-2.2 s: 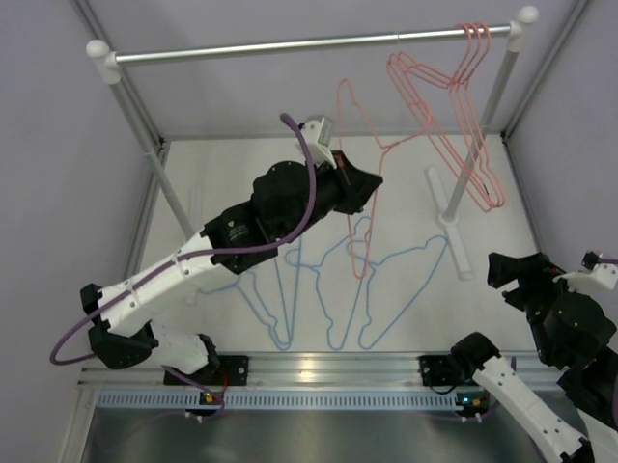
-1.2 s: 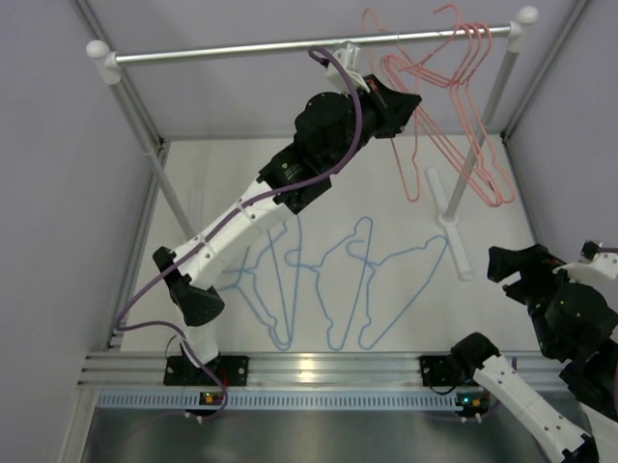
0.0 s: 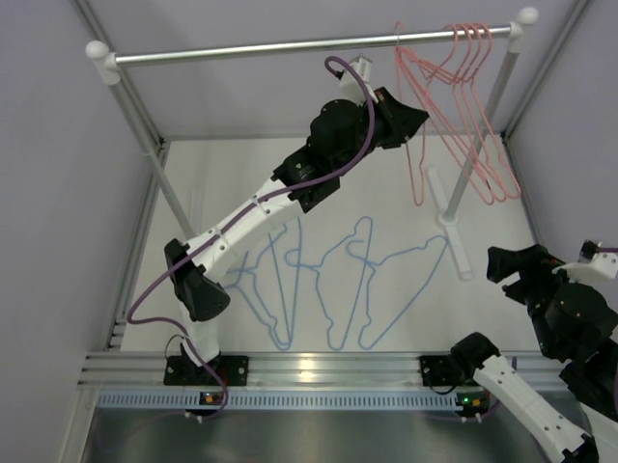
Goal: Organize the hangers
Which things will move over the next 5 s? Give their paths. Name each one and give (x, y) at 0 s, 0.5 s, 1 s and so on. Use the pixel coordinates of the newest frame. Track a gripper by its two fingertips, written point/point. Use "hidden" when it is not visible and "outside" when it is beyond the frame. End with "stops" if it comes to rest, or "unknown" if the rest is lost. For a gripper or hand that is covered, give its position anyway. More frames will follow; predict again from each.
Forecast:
pink hanger: (417, 106) (429, 110) (429, 116) (421, 117) (420, 118) (424, 117) (427, 117) (432, 119) stops
blue hanger: (396, 280) (396, 280) (396, 280) (396, 280) (396, 280) (396, 280) (396, 280) (395, 280) (387, 280) (369, 279) (360, 276)
robot's left gripper: (422, 113)/(424, 112) (398, 137)/(409, 136) (309, 183)/(322, 183) (295, 283)/(307, 284) (344, 303)/(357, 307) (369, 286)/(382, 290) (368, 273)/(378, 276) (370, 274)/(374, 275) (363, 277)/(363, 277) (352, 270)/(352, 270) (346, 271)/(346, 271)
robot's right gripper: (492, 247)/(519, 261) (493, 248)/(519, 261) (475, 255)/(501, 268) (436, 256)/(462, 267) (425, 254)/(448, 263) (425, 254)/(447, 264) (426, 252)/(449, 262) (427, 253)/(449, 263) (427, 253)/(449, 264) (412, 264)/(433, 273) (402, 265)/(421, 273)

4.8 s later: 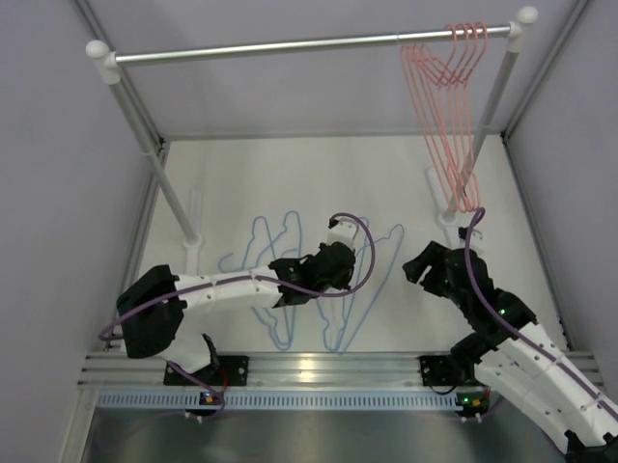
pink hanger: (435, 118) (431, 116) (435, 119) (425, 116) (422, 117) (418, 118) (422, 118) (425, 117) stops
blue hanger: (361, 276) (358, 277) (358, 280) (367, 285) (379, 288) (378, 288) (373, 284) (367, 278) (357, 265) (314, 230) (265, 163)
robot's left gripper: (349, 270)/(349, 270) (345, 274)/(345, 274) (345, 277)/(345, 277) (349, 283)/(349, 283) (338, 287)/(348, 292) (329, 296)/(347, 307) (347, 299)/(365, 310) (358, 301)/(358, 301) (345, 287)/(345, 287) (306, 250)/(306, 250) (255, 176)/(255, 176)
robot's right gripper: (405, 265)/(425, 274) (389, 265)/(407, 275) (369, 249)/(383, 263) (362, 249)/(368, 257) (362, 248)/(362, 248) (358, 251)/(358, 251) (358, 245)/(358, 245) (364, 240)/(364, 240) (369, 226)/(374, 244) (393, 234)/(399, 250) (395, 242)/(404, 257)

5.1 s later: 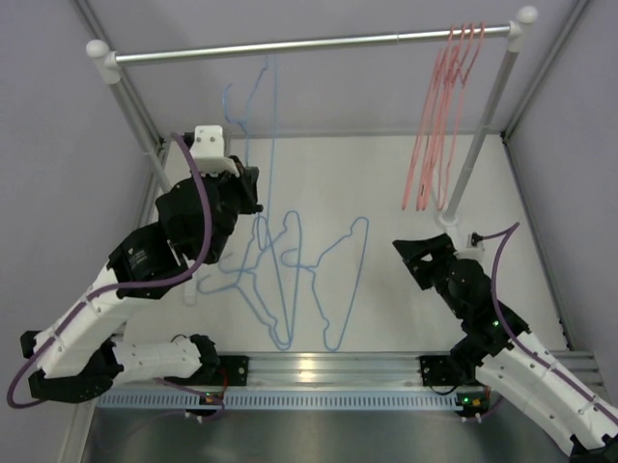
blue hanger: (258, 154) (269, 124) (264, 110) (244, 108) (234, 110) (226, 124) (221, 133) (229, 128) (227, 125) (223, 126) (223, 133)
robot's left gripper: (254, 169)/(254, 169) (260, 137)/(260, 137) (260, 135)/(260, 135) (241, 124)/(241, 124) (234, 125)/(234, 125) (227, 137)/(232, 136) (206, 147)/(229, 144) (200, 157)/(224, 157) (264, 165)/(283, 170) (296, 260)/(316, 265) (304, 268)/(320, 268)
robot's right gripper: (395, 242)/(404, 257) (394, 241)/(404, 257) (394, 242)/(405, 257) (394, 242)/(404, 257) (394, 242)/(404, 257) (394, 242)/(404, 257) (394, 242)/(404, 257) (394, 242)/(405, 257) (396, 246)/(407, 261) (399, 253)/(411, 267) (400, 258)/(412, 273)

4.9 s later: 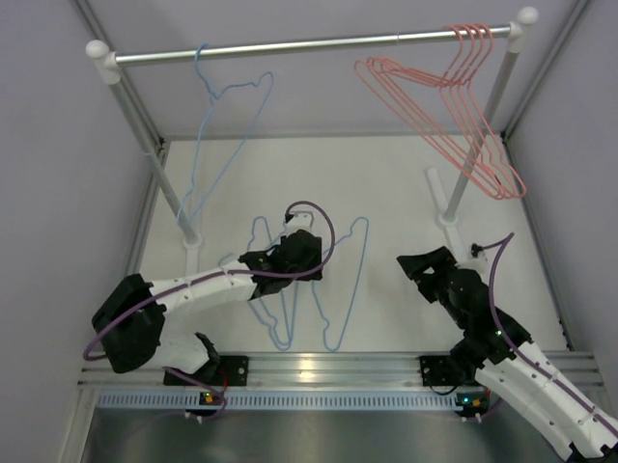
robot's left gripper: (305, 265)/(321, 266) (298, 267)/(314, 267) (281, 269)/(296, 266) (280, 267)/(293, 264) (283, 266)/(293, 263) (286, 263)/(294, 259) (286, 261)/(291, 257) (287, 258)/(292, 254) (288, 257)/(290, 255) (285, 258)/(285, 258) (282, 253)/(282, 253)
robot's right gripper: (400, 258)/(412, 272) (399, 259)/(412, 274) (398, 261)/(412, 275) (397, 264)/(411, 278) (397, 265)/(411, 279) (397, 266)/(411, 280) (397, 266)/(411, 280) (397, 265)/(411, 279) (398, 266)/(411, 280) (398, 265)/(411, 279) (385, 275)/(401, 287)

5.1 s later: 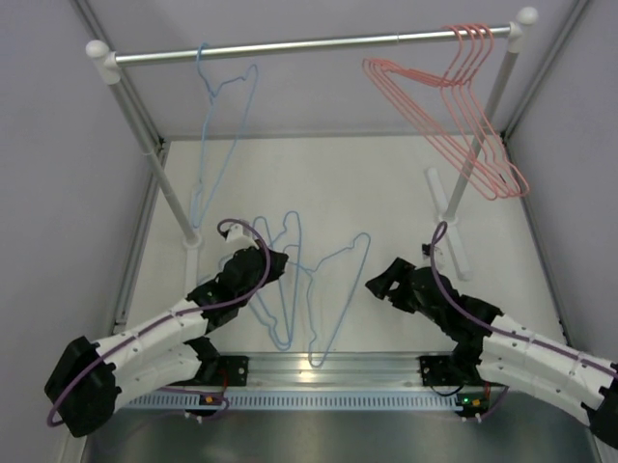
blue hanger: (329, 287) (332, 291) (334, 294) (339, 296) (352, 292) (352, 282) (352, 280) (349, 274) (345, 265) (355, 263) (357, 264)
robot's left gripper: (285, 255)/(285, 255) (300, 259)/(300, 259) (302, 259)/(302, 259) (307, 263)/(307, 263) (314, 268)/(316, 269) (313, 277)/(331, 284) (326, 290)/(344, 300) (345, 294)/(345, 294) (340, 282)/(340, 282) (343, 269)/(343, 269) (349, 275)/(349, 275)
robot's right gripper: (368, 282)/(387, 291) (343, 264)/(364, 272) (332, 262)/(348, 275) (330, 263)/(343, 276) (337, 260)/(337, 261) (337, 251)/(338, 251) (338, 249)/(339, 249) (342, 242)/(342, 242) (344, 226)/(354, 241) (362, 223)/(375, 241) (366, 207)/(384, 224)

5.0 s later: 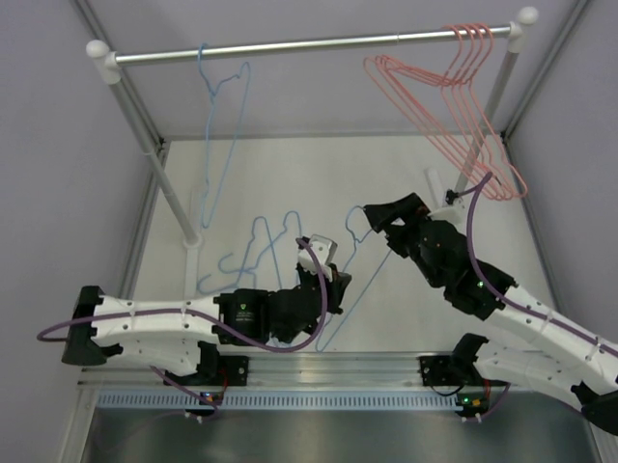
blue hanger: (357, 264) (336, 226) (306, 175) (287, 146) (267, 128) (260, 115) (249, 107) (254, 116) (254, 120) (249, 126) (241, 131)
robot's left gripper: (349, 275)/(349, 275) (325, 237)/(325, 237) (298, 186)/(298, 186) (278, 154)/(278, 154) (255, 141)/(255, 141) (249, 124)/(249, 124) (243, 116)/(243, 116) (247, 122)/(247, 122) (246, 126)/(246, 126) (240, 130)/(244, 129) (223, 131)/(231, 130)

